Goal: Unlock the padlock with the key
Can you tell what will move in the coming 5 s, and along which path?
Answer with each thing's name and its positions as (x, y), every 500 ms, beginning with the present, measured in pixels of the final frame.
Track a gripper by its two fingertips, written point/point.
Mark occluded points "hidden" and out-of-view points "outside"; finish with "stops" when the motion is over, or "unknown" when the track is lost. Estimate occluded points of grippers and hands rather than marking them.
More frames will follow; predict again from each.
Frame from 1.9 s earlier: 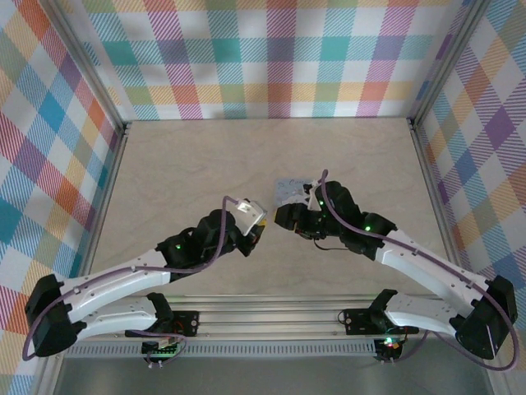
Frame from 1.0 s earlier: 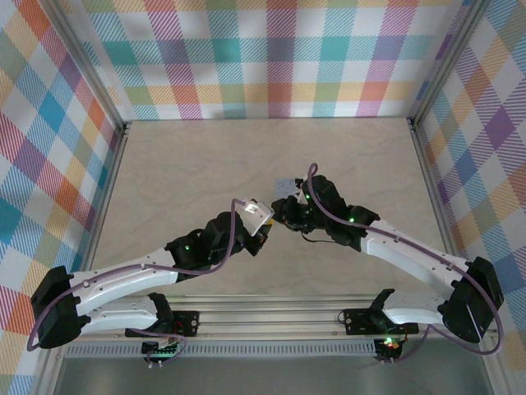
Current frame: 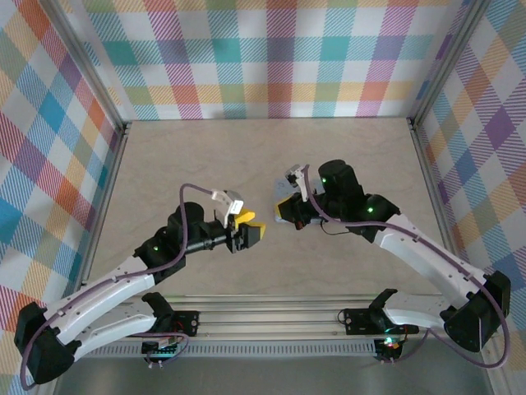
robot's left gripper: (254, 215)/(264, 225) (271, 216)/(273, 220) (272, 210)/(273, 214) (276, 209)/(277, 212) (278, 212)/(279, 214) (279, 211)/(280, 211) (278, 208)/(279, 212) (277, 210)/(279, 214) (280, 211)/(281, 214) (280, 212)/(280, 212) (270, 217)/(270, 217)
robot's right gripper: (276, 208)/(276, 208) (278, 205)/(278, 205) (276, 203)/(276, 202) (275, 202)/(275, 202) (275, 203)/(275, 202) (276, 202)/(276, 201) (275, 202)/(276, 201) (275, 202)/(275, 202) (275, 202)/(275, 202) (275, 203)/(276, 202) (280, 199)/(285, 196)

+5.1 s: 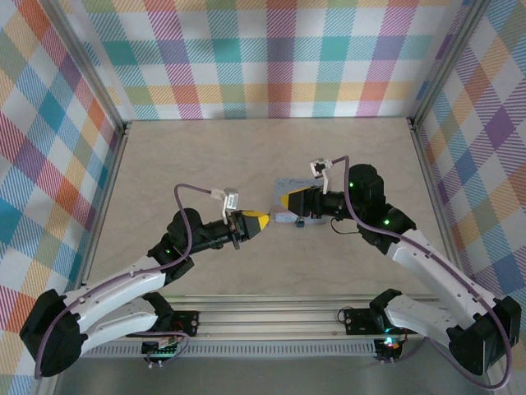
small metal key: (270, 214) (259, 230) (256, 237) (252, 239) (250, 241) (253, 244) (265, 249) (281, 249) (291, 245) (297, 240) (298, 238)
light blue printed box: (302, 201) (302, 201) (302, 201) (301, 200) (301, 199) (301, 199) (298, 206) (299, 213) stops
robot's left gripper: (267, 218)/(267, 218) (257, 233)/(257, 233) (253, 241)/(253, 241) (250, 244)/(250, 244) (246, 244)/(246, 244) (249, 246)/(249, 246) (262, 253)/(262, 253) (279, 252)/(279, 252) (290, 247)/(290, 247) (293, 242)/(293, 242) (297, 238)/(297, 238)
robot's right gripper: (282, 198)/(288, 195) (299, 231)/(311, 231) (296, 227)/(310, 226) (293, 224)/(306, 224) (295, 219)/(302, 219) (298, 219)/(303, 219) (298, 225)/(303, 224) (302, 231)/(307, 232) (302, 229)/(306, 230) (301, 224)/(305, 226) (303, 224)/(307, 225)

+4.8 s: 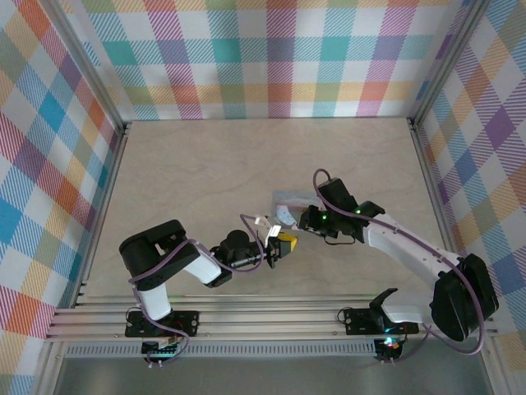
small metal key: (298, 238) (299, 239) (299, 235) (296, 234) (275, 241) (270, 236) stops
light blue printed box: (299, 211) (300, 212) (301, 213) (297, 211) (299, 208) (300, 203) (300, 202) (299, 199) stops
robot's left gripper: (295, 239)/(295, 239) (296, 239)/(296, 239) (296, 235)/(296, 235) (294, 234)/(294, 234) (272, 242)/(272, 242) (267, 238)/(267, 238) (265, 238)/(265, 238) stops
robot's right gripper: (302, 224)/(306, 225) (304, 223)/(307, 224) (303, 223)/(307, 224) (304, 220)/(304, 220) (290, 240)/(301, 240) (290, 223)/(306, 222) (289, 223)/(305, 222) (290, 220)/(305, 220) (291, 217)/(303, 218) stops

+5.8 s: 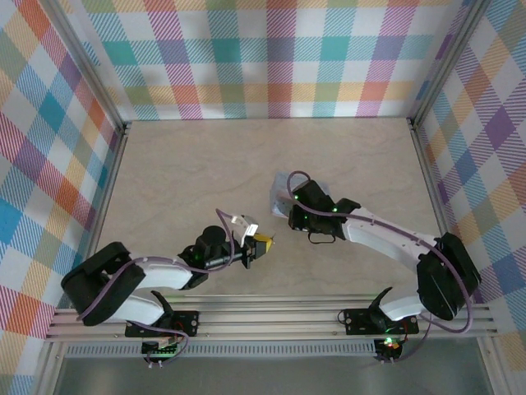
small metal key: (273, 238) (285, 237) (296, 232) (299, 232) (299, 231) (299, 229) stops
light blue printed box: (298, 198) (303, 200) (307, 199) (309, 200) stops
robot's left gripper: (270, 241)/(270, 241) (283, 239)/(283, 239) (293, 234)/(293, 234) (296, 232)/(296, 232) (295, 231)/(295, 231) stops

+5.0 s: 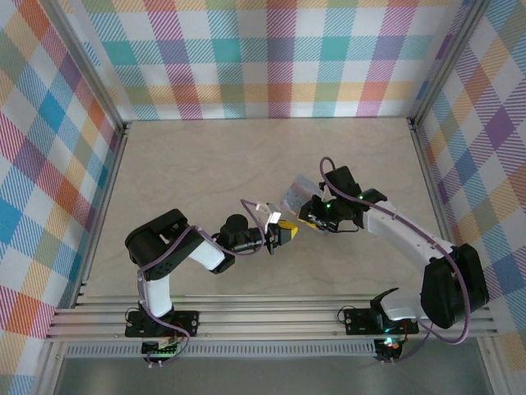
small metal key: (298, 226) (302, 226) (303, 225) (303, 226) (303, 226) (304, 225) (305, 225) (307, 224) (309, 226) (311, 228) (313, 230)
light blue printed box: (310, 203) (311, 203) (311, 202) (311, 203) (312, 204) (313, 204) (314, 204) (316, 203) (317, 205) (319, 207) (320, 215)
robot's left gripper: (297, 228)/(297, 228) (300, 227)/(300, 227) (301, 227)/(301, 227) (300, 228)/(300, 228) (301, 230)/(301, 230) (300, 226)/(300, 226) (302, 227)/(302, 227) (303, 225)/(303, 225) (306, 228)/(306, 228) (309, 229)/(309, 229) (311, 230)/(311, 230)
robot's right gripper: (300, 218)/(305, 220) (302, 216)/(306, 219) (302, 217)/(307, 219) (302, 218)/(307, 221) (303, 220)/(308, 222) (303, 219)/(307, 222) (303, 219)/(308, 222) (304, 218)/(309, 221) (306, 222)/(310, 225) (309, 224)/(314, 226) (305, 224)/(315, 230)

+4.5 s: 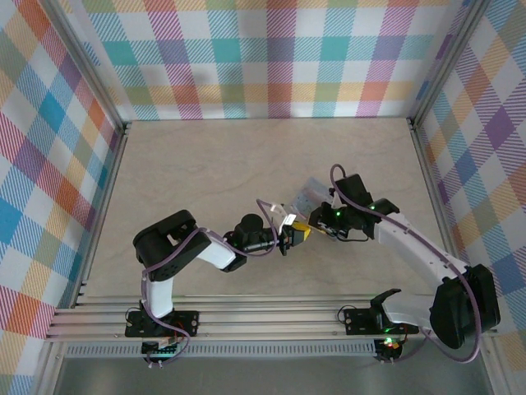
small metal key: (311, 228) (313, 230) (313, 230) (314, 233) (316, 233) (318, 236) (319, 238) (320, 239) hidden hidden hidden
light blue printed box: (319, 207) (320, 215) (320, 214) (321, 212) (321, 212) (323, 215) stops
robot's left gripper: (309, 229)/(309, 229) (311, 230)/(311, 230) (311, 230)/(311, 230) (311, 234)/(311, 234) (312, 234)/(312, 234) (315, 238)/(315, 238) (316, 238)/(316, 238) (317, 241)/(317, 241) (316, 242)/(316, 242) (320, 250)/(320, 250) (318, 252)/(318, 252)
robot's right gripper: (309, 224)/(314, 226) (305, 224)/(315, 230) (306, 222)/(318, 229) (314, 228)/(326, 236) (313, 226)/(325, 235) (313, 227)/(324, 234) (314, 229)/(319, 232) (315, 233)/(320, 236) (314, 233)/(319, 237) (312, 239)/(321, 245) (315, 244)/(318, 246)

